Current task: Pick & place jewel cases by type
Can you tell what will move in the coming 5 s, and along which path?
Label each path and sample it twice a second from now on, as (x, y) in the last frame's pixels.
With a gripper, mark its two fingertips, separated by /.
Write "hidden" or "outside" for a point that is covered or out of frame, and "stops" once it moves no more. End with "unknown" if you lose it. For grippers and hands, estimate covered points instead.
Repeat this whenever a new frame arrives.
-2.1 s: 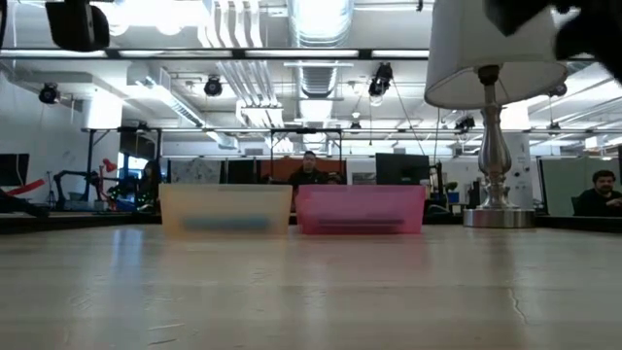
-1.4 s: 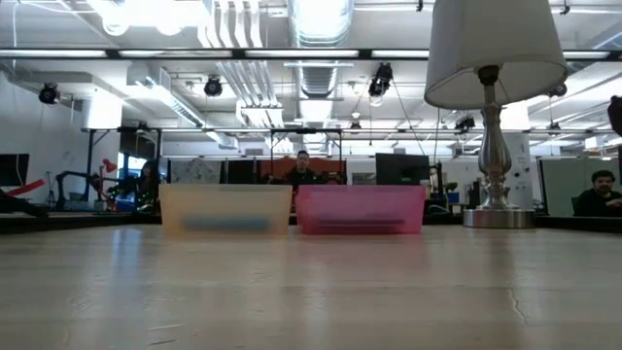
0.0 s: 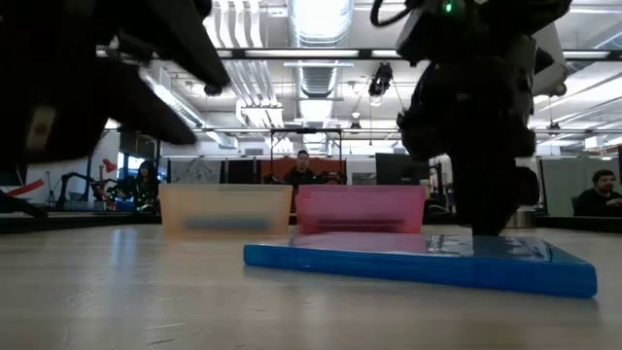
blue plastic disc case: (424, 260) (400, 272) (394, 218) (325, 144) (229, 49) (222, 143) (220, 183) (229, 202) (234, 214) stops
robot's left gripper: (203, 90)/(231, 39) (280, 255)/(316, 217) (277, 260)/(308, 231) (247, 120)/(269, 91) outside outside outside outside outside outside (174, 49)/(174, 44)
robot's right gripper: (467, 222)/(482, 245) (469, 213)/(479, 252) (358, 141)/(380, 209) (326, 155)/(337, 177) (237, 51)/(238, 52) (216, 152)/(216, 152) (226, 179)/(227, 180) (254, 161)/(278, 172) (236, 69)/(257, 84) (248, 29)/(261, 50) (424, 20)/(429, 28)

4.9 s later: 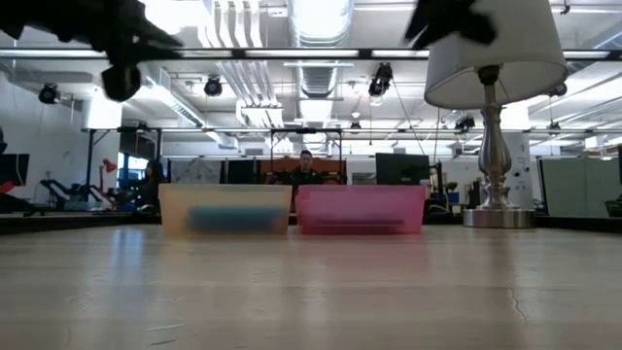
robot's left gripper: (179, 39)/(179, 34) (171, 17)/(170, 12) (156, 41)/(153, 36) (156, 60)/(153, 55) (152, 58)/(150, 52) (144, 41)/(141, 36) (146, 70)/(144, 65) (151, 92)/(150, 87) stops
robot's right gripper: (400, 47)/(406, 54) outside outside/(487, 9) (497, 27)/(492, 35) (496, 29)/(490, 39) (498, 27)/(492, 36) (497, 28)/(492, 37) (495, 33)/(490, 41) (500, 79)/(494, 86) (503, 76)/(497, 79) (513, 67)/(505, 71)

